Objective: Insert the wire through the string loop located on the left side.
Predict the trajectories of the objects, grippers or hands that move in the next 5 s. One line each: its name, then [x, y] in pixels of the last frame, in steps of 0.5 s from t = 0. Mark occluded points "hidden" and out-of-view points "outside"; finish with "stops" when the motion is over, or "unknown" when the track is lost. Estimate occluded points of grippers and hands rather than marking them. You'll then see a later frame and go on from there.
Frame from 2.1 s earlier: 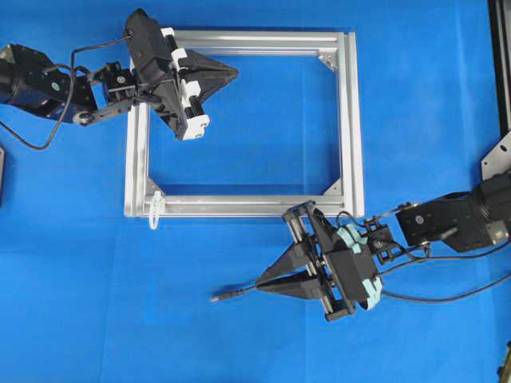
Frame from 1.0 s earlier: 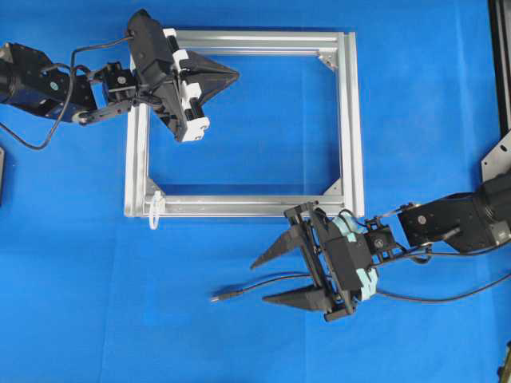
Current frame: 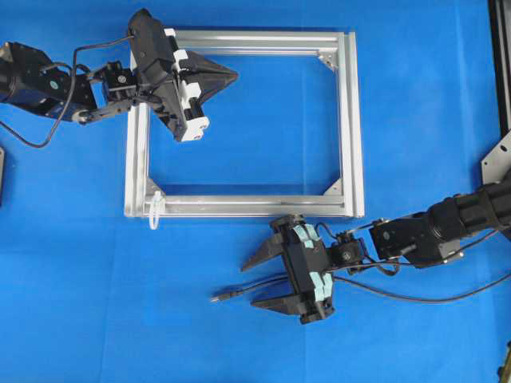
black wire with plug: [363, 287] [363, 286] [362, 285] [361, 279] [361, 278] [361, 278] [361, 278] [361, 273] [359, 244] [356, 234] [348, 236]
robot's right gripper: [255, 286] [254, 286] [254, 286] [260, 284] [260, 283] [260, 283] [260, 283] [260, 283] [255, 233] [254, 207] [233, 209]

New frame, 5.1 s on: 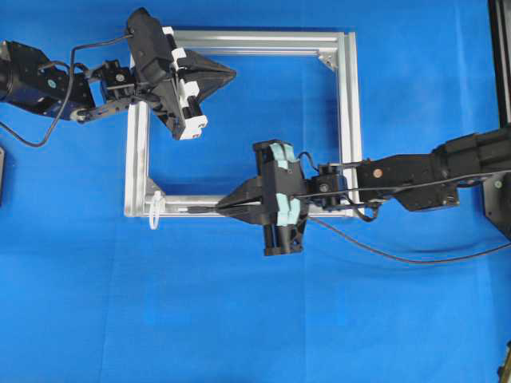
black wire with plug: [346, 237] [342, 238] [338, 239] [338, 239] [338, 239] [338, 239] [338, 239] [331, 242] [325, 243] [320, 244] [315, 245]
robot's left gripper: [222, 80] [222, 80] [222, 80] [222, 80] [222, 80] [222, 81] [222, 80] [221, 81] [219, 81] [219, 81] [193, 82]
robot's right gripper: [226, 208] [213, 208] [213, 207] [213, 207] [213, 207] [213, 207] [213, 208] [195, 209] [169, 202] [162, 202] [163, 202]

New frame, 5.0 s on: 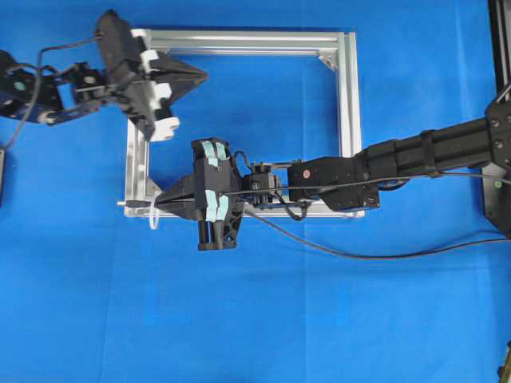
robot's left gripper: [193, 82] [126, 90] [113, 108] [109, 183] [104, 195] [106, 195] [118, 203] [125, 207] stops

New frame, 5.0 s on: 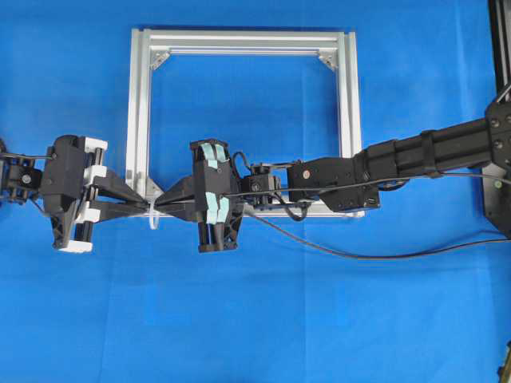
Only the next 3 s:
black wire with plug: [315, 245] [314, 245] [309, 248] [291, 251] [293, 252] stops
robot's left gripper: [126, 206] [126, 206] [117, 206] [68, 206] [52, 204] stops

